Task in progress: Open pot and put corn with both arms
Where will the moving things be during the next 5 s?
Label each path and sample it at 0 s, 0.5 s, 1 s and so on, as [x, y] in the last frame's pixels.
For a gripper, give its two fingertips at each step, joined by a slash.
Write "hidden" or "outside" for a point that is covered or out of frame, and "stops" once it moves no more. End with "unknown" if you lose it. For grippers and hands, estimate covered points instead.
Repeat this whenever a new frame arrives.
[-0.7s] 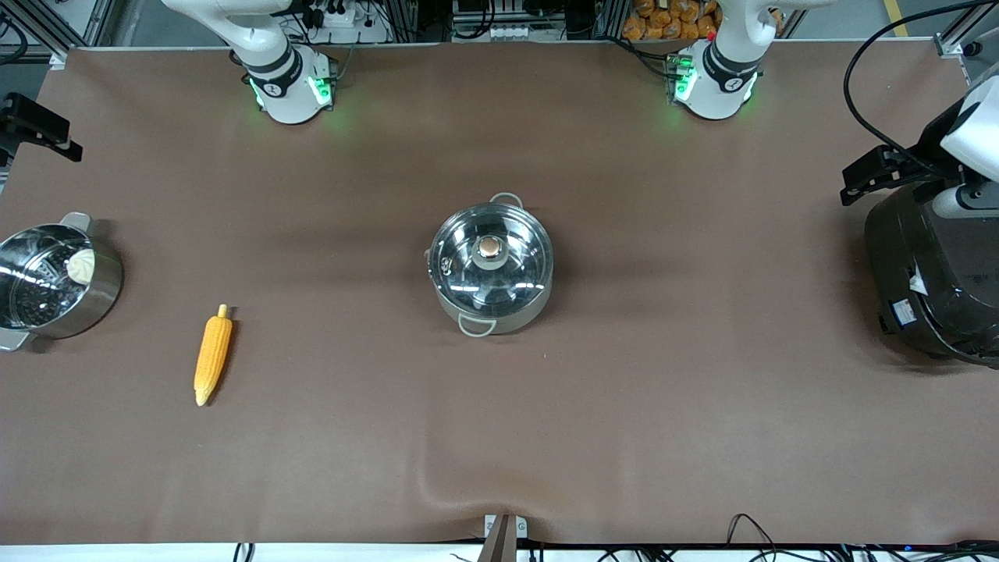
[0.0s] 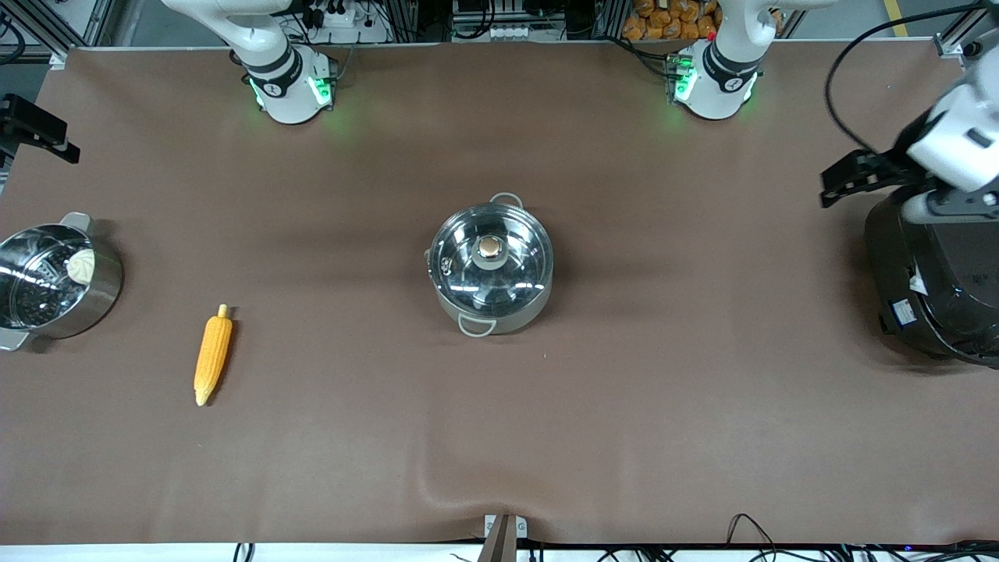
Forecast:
yellow corn cob: [212, 354] [212, 354] [212, 354] [212, 354] [212, 354] [212, 354] [212, 354] [212, 354] [216, 352] [218, 331] [318, 310]
glass pot lid with knob: [490, 258] [490, 258] [490, 258] [490, 258] [490, 258] [490, 258] [490, 258] [490, 258] [493, 256] [538, 229] [661, 225]
robot's left gripper: [825, 205]/[890, 203] [661, 217]/[719, 203] [518, 259]/[561, 232] [489, 265]/[527, 237] [474, 269]/[510, 241] [472, 266]/[507, 239] [475, 266]/[506, 242] [481, 262]/[499, 247] [482, 261]/[501, 246] [521, 228]/[543, 212] [647, 227]/[673, 214]
robot's right gripper: [8, 161]/[77, 158] [47, 196]/[110, 193] [104, 280]/[155, 279] [150, 319]/[195, 318] [173, 335]/[215, 334] [180, 346]/[221, 346] [187, 346]/[227, 345] [203, 347]/[224, 346] [213, 343]/[229, 342] [211, 324]/[228, 320] [303, 301]/[319, 290]

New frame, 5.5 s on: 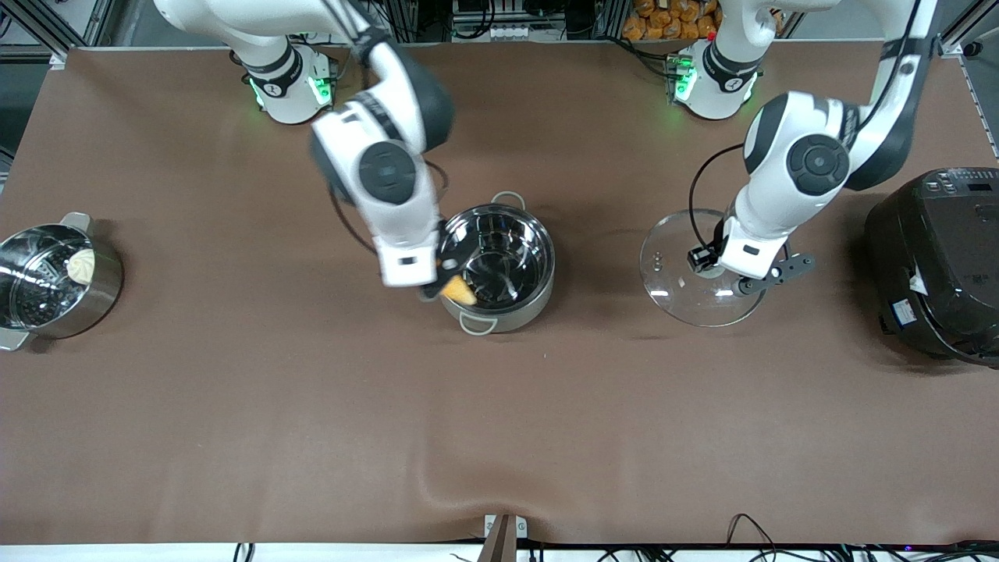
yellow corn cob: [439, 275] [475, 264] [483, 266] [490, 267] stops
glass pot lid with knob: [704, 267] [715, 284] stops
robot's left gripper: [697, 269]/[720, 260] [710, 285]/[729, 277] [700, 294]/[728, 283] [709, 309]/[751, 293] [746, 285]/[798, 266] [766, 262]/[825, 246] [785, 249]/[845, 232] [799, 235]/[863, 222] [808, 216]/[874, 208] [823, 210]/[888, 205] [827, 207]/[889, 203]
robot's right gripper: [415, 271]/[427, 257] [459, 268]/[470, 255] [475, 260]/[486, 248] [475, 264]/[491, 248] [467, 271]/[497, 242] [408, 287]/[448, 261] [257, 305]/[314, 288] [115, 259]/[177, 251] [41, 188]/[109, 186] stops

